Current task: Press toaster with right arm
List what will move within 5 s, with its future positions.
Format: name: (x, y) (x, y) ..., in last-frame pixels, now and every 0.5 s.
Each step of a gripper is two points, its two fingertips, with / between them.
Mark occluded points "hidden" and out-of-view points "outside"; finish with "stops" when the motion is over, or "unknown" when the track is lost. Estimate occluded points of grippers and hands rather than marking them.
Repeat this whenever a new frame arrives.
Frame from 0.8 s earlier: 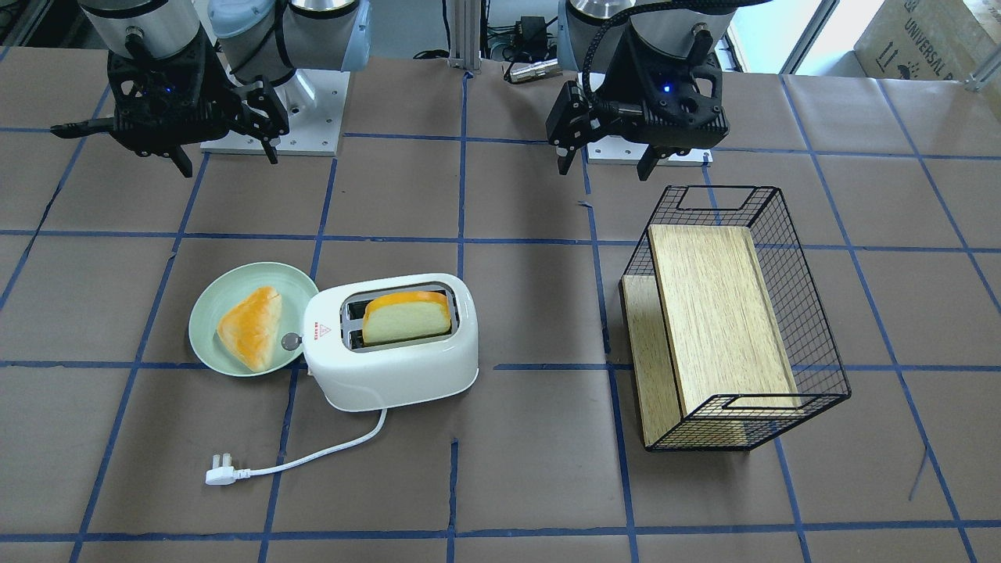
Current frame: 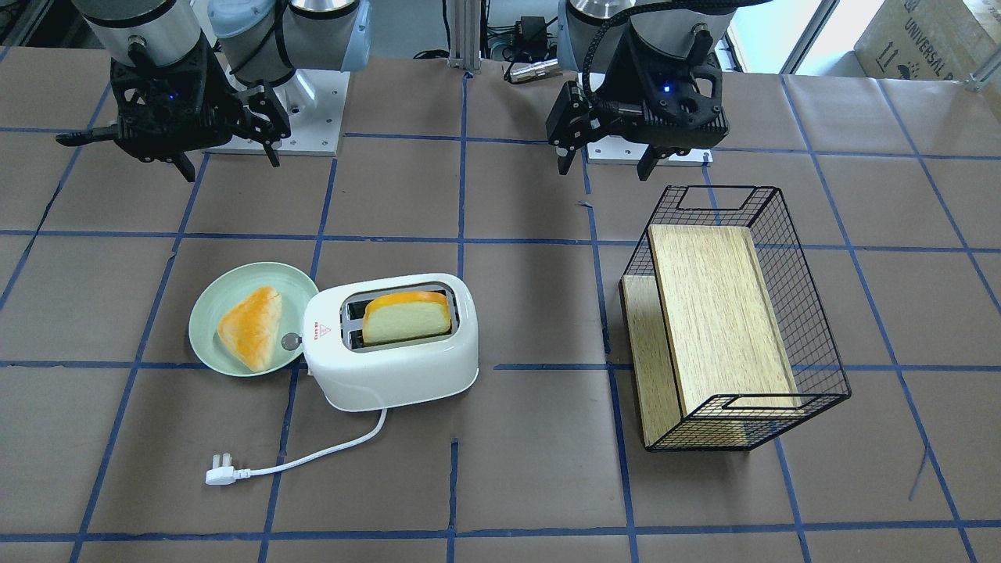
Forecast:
left gripper: (192, 180)/(277, 166) (196, 246)/(250, 223) (208, 290)/(227, 272) (238, 300)/(244, 294) (261, 319)/(267, 314) (279, 334)/(285, 331) (283, 338)/(289, 335) (286, 342)/(292, 339) stops

